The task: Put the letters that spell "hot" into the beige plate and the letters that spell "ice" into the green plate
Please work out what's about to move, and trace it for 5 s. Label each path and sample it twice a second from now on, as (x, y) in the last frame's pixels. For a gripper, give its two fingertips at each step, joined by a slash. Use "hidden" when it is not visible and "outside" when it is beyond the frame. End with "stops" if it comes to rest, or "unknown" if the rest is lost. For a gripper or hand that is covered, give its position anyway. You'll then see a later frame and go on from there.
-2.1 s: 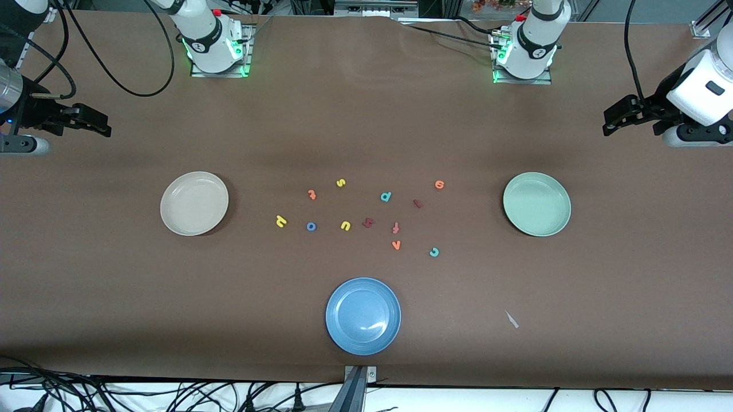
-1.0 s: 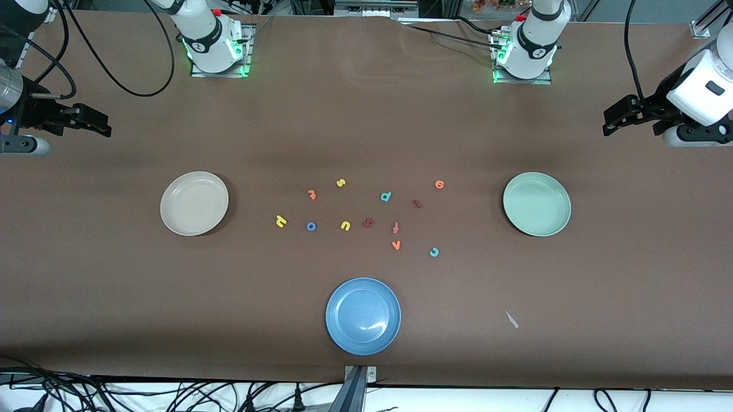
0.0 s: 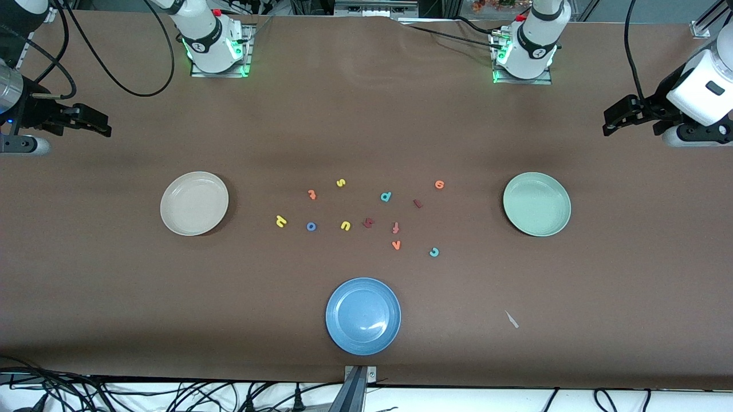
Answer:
robot's left gripper: (606, 131)/(652, 130) (605, 132)/(652, 131) (574, 150)/(618, 151) (506, 178)/(543, 184) (442, 197)/(476, 194) (413, 211)/(441, 200) (411, 208)/(424, 202) (410, 203)/(418, 198) (420, 203)/(422, 202) (467, 202)/(469, 202) (516, 202)/(518, 201)
robot's right gripper: (65, 132)/(108, 133) (65, 132)/(108, 133) (69, 130)/(113, 131) (120, 140)/(159, 141) (201, 152)/(236, 157) (264, 171)/(295, 172) (293, 182)/(322, 180) (293, 192)/(322, 188) (299, 200)/(323, 195) (299, 198)/(318, 194) (301, 197)/(316, 194)

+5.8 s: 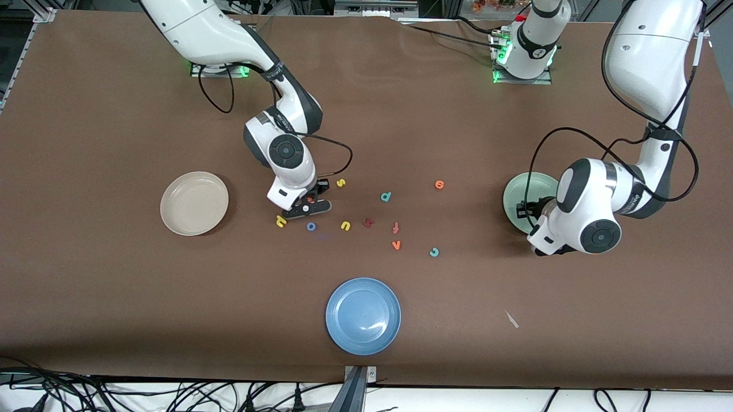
robot's left gripper: (523, 203)/(538, 201) (460, 212)/(493, 210) (422, 231)/(454, 233) (427, 244)/(454, 258) (429, 247)/(450, 260) (429, 248)/(447, 258) (436, 257)/(442, 261) (480, 238)/(487, 241) (512, 210)/(519, 213) (532, 203)/(542, 208) (493, 190)/(523, 204)
robot's right gripper: (305, 198)/(311, 197) (272, 206)/(279, 206) (210, 201)/(216, 200) (184, 201)/(192, 200) (189, 203)/(218, 204) (248, 201)/(276, 211) (285, 210)/(311, 223) (294, 216)/(319, 229) (298, 218)/(319, 229) (302, 219)/(318, 228) (305, 222)/(315, 227)

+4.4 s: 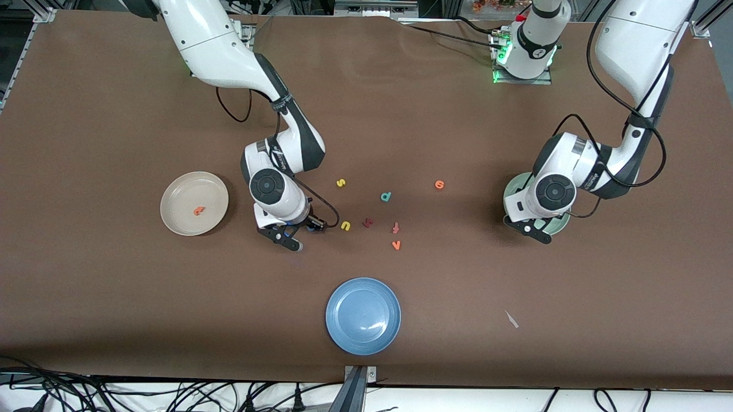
orange letter e: (439, 184) (439, 184) hidden hidden hidden hidden hidden hidden (515, 198) stops
robot's left gripper: (532, 204)/(540, 207) (509, 195)/(535, 208) (452, 182)/(484, 189) (424, 185)/(453, 187) (426, 184)/(449, 185) (433, 185)/(441, 186) (437, 187)/(445, 187) (489, 197)/(498, 198) (516, 193)/(525, 194) (513, 195)/(538, 200) (529, 209)/(568, 216)
robot's right gripper: (301, 219)/(319, 228) (304, 221)/(316, 227) (307, 223)/(314, 227) (306, 226)/(313, 229) (258, 223)/(268, 224) (208, 206)/(217, 206) (198, 205)/(216, 202) (239, 207)/(267, 195) (253, 219)/(279, 203) (264, 226)/(288, 209) (269, 228)/(287, 215)

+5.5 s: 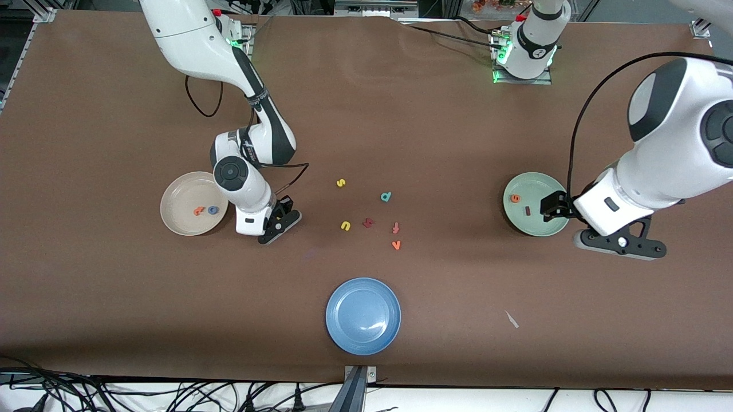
yellow letter h: hidden hidden (227, 220) (213, 217) (202, 215) hidden (202, 215) stops
robot's left gripper: (548, 216)/(592, 224) (575, 203)/(623, 212) (609, 175)/(660, 182) (599, 167)/(646, 172) (601, 151)/(647, 155) (601, 145)/(647, 148) (601, 145)/(648, 148) (600, 145)/(647, 149) (598, 145)/(644, 149) (598, 145)/(645, 149) (598, 154)/(644, 158)
robot's right gripper: (275, 226)/(282, 221) (278, 226)/(285, 221) (243, 223)/(251, 218) (201, 215)/(209, 212) (188, 217)/(211, 214) (205, 211)/(236, 216) (210, 203)/(241, 211) (128, 170)/(166, 170) (89, 118)/(133, 118) (83, 110)/(127, 111) (82, 123)/(126, 125)

